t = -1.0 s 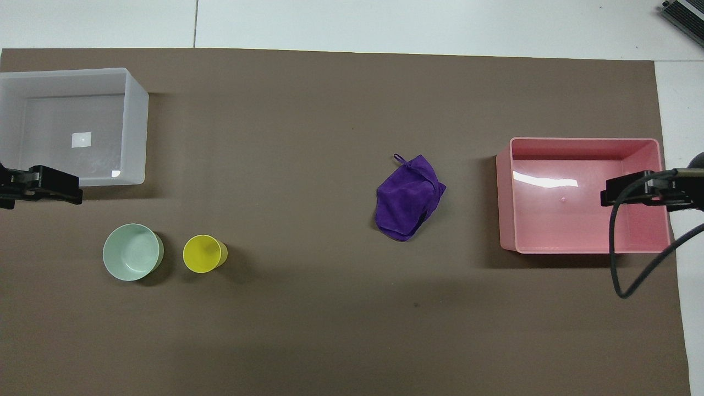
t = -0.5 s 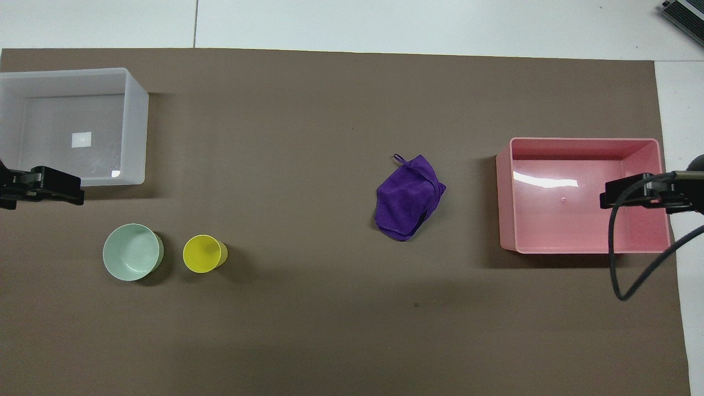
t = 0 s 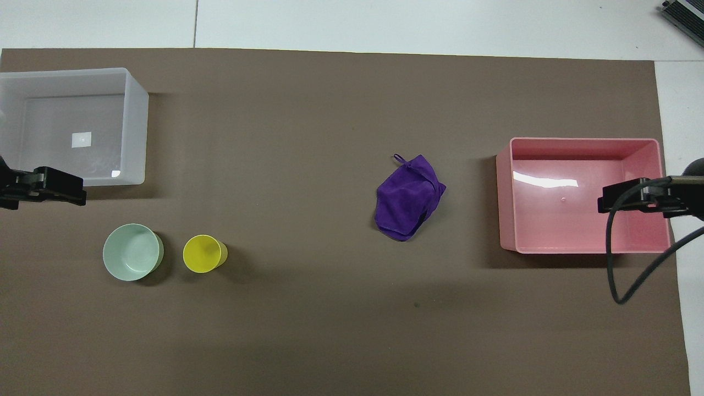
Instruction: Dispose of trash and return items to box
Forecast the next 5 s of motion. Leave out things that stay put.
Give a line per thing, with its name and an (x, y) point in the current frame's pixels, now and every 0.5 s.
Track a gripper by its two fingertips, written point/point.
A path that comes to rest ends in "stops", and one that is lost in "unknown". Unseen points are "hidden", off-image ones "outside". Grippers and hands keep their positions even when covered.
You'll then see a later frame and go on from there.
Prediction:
pale green bowl: (133, 252) (133, 252) (133, 252) (133, 252) (133, 255) (112, 252) (47, 207) (31, 141) (60, 130) (83, 130) (88, 131)
purple cloth: (409, 198) (409, 198) (409, 198) (409, 198) (409, 198) (410, 199) (431, 194) (505, 196) (565, 190) (559, 200) (551, 206)
robot's left gripper: (79, 197)/(16, 201) (77, 203)/(14, 207) (76, 249)/(25, 258) (116, 265)/(77, 271) (130, 273)/(107, 277) (106, 267)/(105, 267) (20, 219)/(19, 219) (2, 141)/(0, 142) (41, 137)/(40, 138) (50, 132)/(34, 138) (46, 155)/(3, 169)
robot's right gripper: (663, 208)/(602, 203) (627, 199)/(570, 197) (516, 184)/(472, 185) (453, 187)/(414, 190) (436, 190)/(399, 193) (422, 192)/(411, 193) (437, 189)/(434, 189) (514, 191)/(510, 191) (598, 187)/(594, 187) (570, 197)/(567, 197) (581, 203)/(557, 203)

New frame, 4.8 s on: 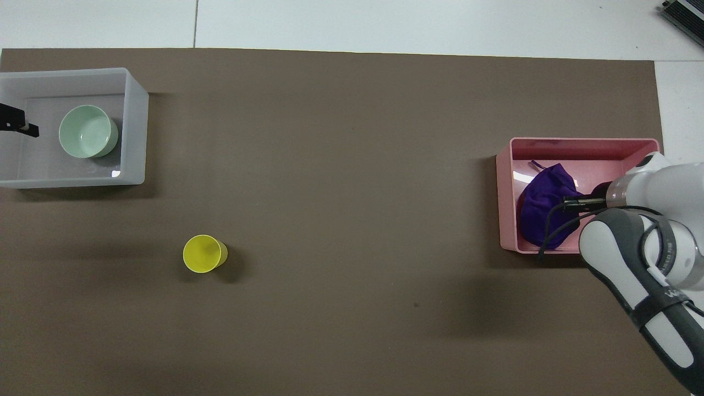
yellow cup: (205, 253) (205, 253) (204, 255) (200, 251) (164, 225) (73, 172) (57, 129) (81, 137) stops
robot's left gripper: (33, 131)/outside (131, 198)/(84, 208) (199, 257)/(159, 261) (193, 262)/(183, 263) (153, 230)/(152, 231) (25, 176)/(23, 177) (47, 138)/(45, 139) (70, 144)/(61, 150) (47, 120)/(3, 140) (73, 143)/(18, 157) (73, 145)/(18, 159)
robot's right gripper: (572, 203)/(560, 203) (591, 190)/(551, 191) (558, 194)/(514, 189) (628, 187)/(571, 178) outside/(657, 185) (697, 199)/(634, 187) (696, 201)/(634, 189) (702, 202)/(640, 191) (689, 202)/(628, 192) stops

